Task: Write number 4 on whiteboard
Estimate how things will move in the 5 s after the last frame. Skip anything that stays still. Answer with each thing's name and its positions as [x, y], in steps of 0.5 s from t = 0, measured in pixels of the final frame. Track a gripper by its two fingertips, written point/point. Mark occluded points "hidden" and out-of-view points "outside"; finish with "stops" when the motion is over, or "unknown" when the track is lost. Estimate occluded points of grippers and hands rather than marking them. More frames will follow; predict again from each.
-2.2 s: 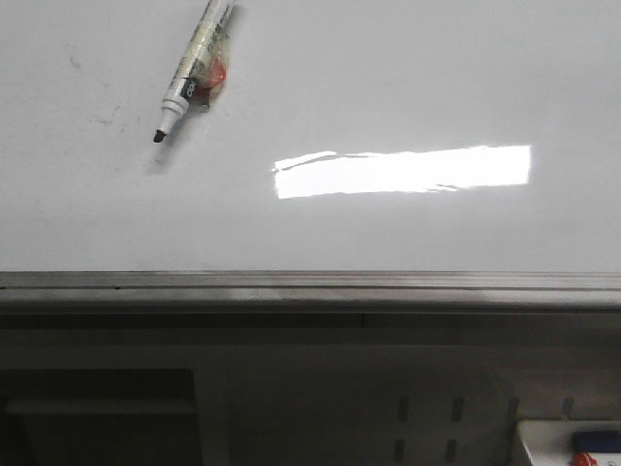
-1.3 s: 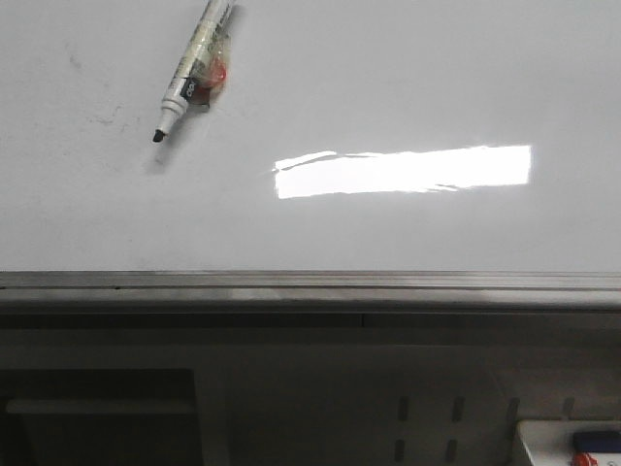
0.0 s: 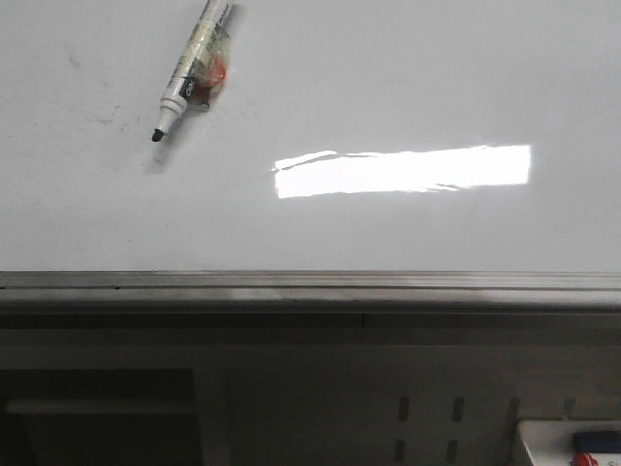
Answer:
white marker with taped red magnet: [197, 63] [197, 63] [197, 63] [197, 63] [208, 64] [232, 61] [243, 71] [244, 79] [247, 77] [244, 85] [310, 113]
robot's left gripper: outside outside [136, 19]/[179, 17] [208, 68]/[249, 69] [226, 82]/[237, 83] [244, 10]/[245, 24] [225, 79]/[219, 98] [231, 75]/[226, 94] [237, 72]/[232, 91] [230, 83]/[224, 103] outside/[180, 43]
robot's right gripper: outside outside outside outside outside outside [531, 152]/[519, 93] [267, 234]/[326, 163] [215, 269]/[281, 196] [213, 271]/[237, 243] [315, 256]/[330, 238]

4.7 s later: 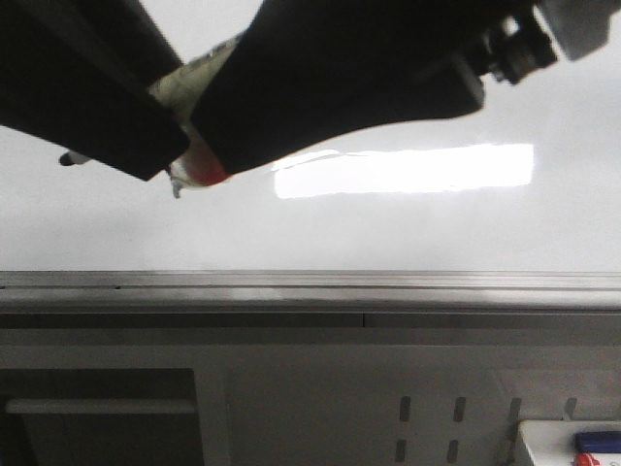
white marker with taped red magnet: [245, 84] [352, 132] [426, 91] [401, 117] [376, 143] [401, 150] [500, 128] [576, 84] [496, 68] [448, 78] [447, 127]
robot's left gripper: [235, 71]/[226, 109] outside outside stops
robot's right gripper: [220, 266]/[243, 240] [371, 273]/[382, 255] [458, 192]/[469, 184] [480, 160]/[492, 154] [448, 204]/[460, 199] [384, 283]/[397, 276] [547, 246]/[559, 243] outside [528, 90]/[540, 91] [482, 142]/[495, 140] [468, 162]/[480, 161]

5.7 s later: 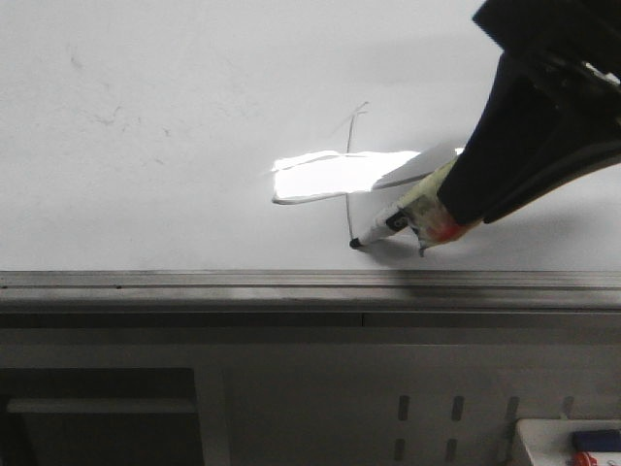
white marker with taped red magnet: [445, 195] [333, 121] [220, 47] [155, 1] [171, 2] [207, 22] [188, 66] [184, 77] [179, 88] [177, 95] [177, 95]
robot's left gripper: outside outside outside outside outside [235, 27]/[245, 25] [223, 123]/[235, 120] [213, 134]/[225, 131] [207, 138]/[255, 127] [160, 83]/[234, 59] outside
robot's right gripper: [489, 309]/[503, 306] outside [194, 33]/[216, 26] [139, 22]/[169, 15] [127, 14]/outside outside outside outside outside outside outside

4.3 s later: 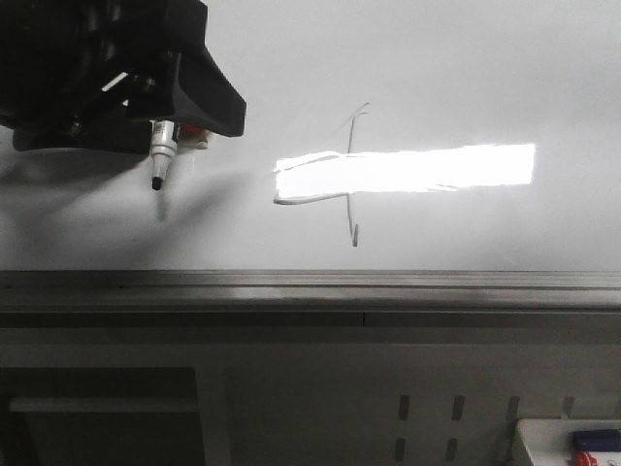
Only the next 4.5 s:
robot's left gripper: [198, 132]/[266, 116] outside outside stops

